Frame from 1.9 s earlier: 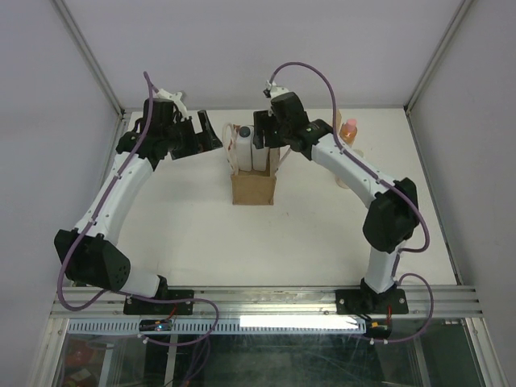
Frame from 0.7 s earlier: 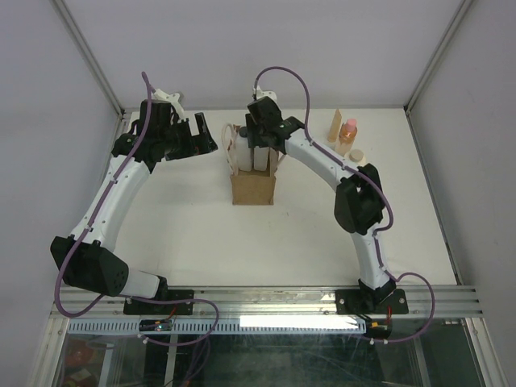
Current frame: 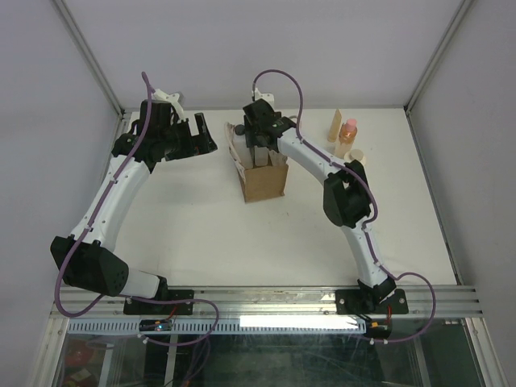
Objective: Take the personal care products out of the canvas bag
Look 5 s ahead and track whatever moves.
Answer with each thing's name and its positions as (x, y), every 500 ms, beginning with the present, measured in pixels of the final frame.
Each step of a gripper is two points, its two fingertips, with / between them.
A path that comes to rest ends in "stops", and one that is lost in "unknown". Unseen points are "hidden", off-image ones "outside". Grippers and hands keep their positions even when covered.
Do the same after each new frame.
white bottle with dark cap: (261, 147) (262, 147) (262, 144) (265, 135) (290, 134) (336, 173) (346, 179) (354, 184) stops
robot's left gripper: (189, 152)/(216, 147) (189, 152)/(216, 147) (190, 153)/(217, 147) (191, 153)/(217, 147) (195, 155)/(220, 148) (196, 158)/(222, 150) (197, 158)/(223, 150) (196, 152)/(222, 144) stops
robot's right gripper: (254, 141)/(273, 139) (256, 140)/(269, 138) (256, 138)/(269, 136) (257, 128)/(271, 126) (291, 125)/(305, 125) (335, 165)/(351, 164) (346, 187)/(360, 187) (353, 179)/(368, 180) (352, 182)/(366, 183) (349, 158)/(379, 159) (287, 146)/(309, 142)

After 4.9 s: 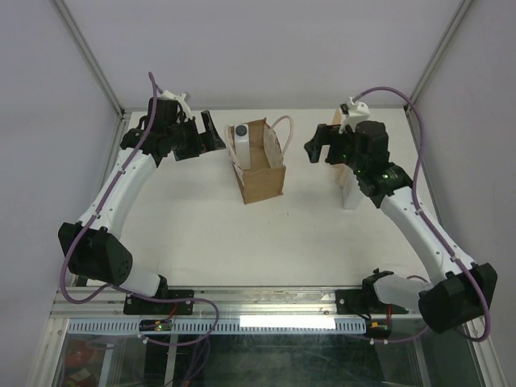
white bottle with dark cap: (243, 146) (243, 146) (243, 146) (243, 146) (243, 146) (246, 146) (248, 145) (258, 132) (287, 141) (322, 189) (348, 214)
robot's left gripper: (199, 153)/(225, 146) (196, 153)/(221, 145) (190, 153)/(217, 146) (185, 156)/(213, 151) (185, 155)/(213, 152) (185, 155)/(213, 152) (186, 156)/(213, 152) (187, 156)/(215, 152) (192, 156)/(219, 150) (199, 159)/(224, 151) (200, 164)/(224, 154)
robot's right gripper: (305, 145)/(331, 142) (251, 148)/(267, 144) (238, 151)/(259, 146) (233, 146)/(254, 141) (236, 141)/(252, 136) (238, 139)/(250, 136) (240, 140)/(252, 136) (246, 119)/(260, 115) (281, 124)/(296, 120) (320, 179)/(336, 177) (342, 202)/(357, 202)

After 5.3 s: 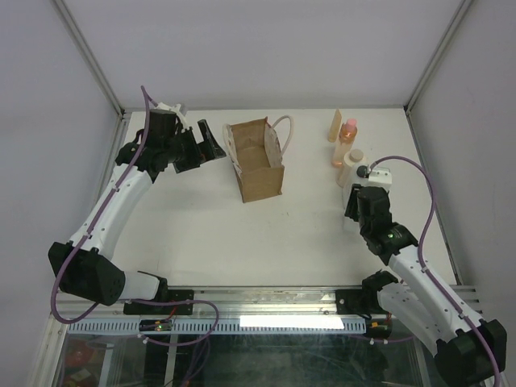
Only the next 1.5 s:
robot's left gripper: (199, 163)/(224, 153) (196, 164)/(221, 154) (186, 162)/(213, 152) (153, 114)/(185, 105)
robot's right gripper: (352, 201)/(367, 203) (353, 199)/(370, 202) (348, 180)/(381, 182) (383, 128)/(424, 121)

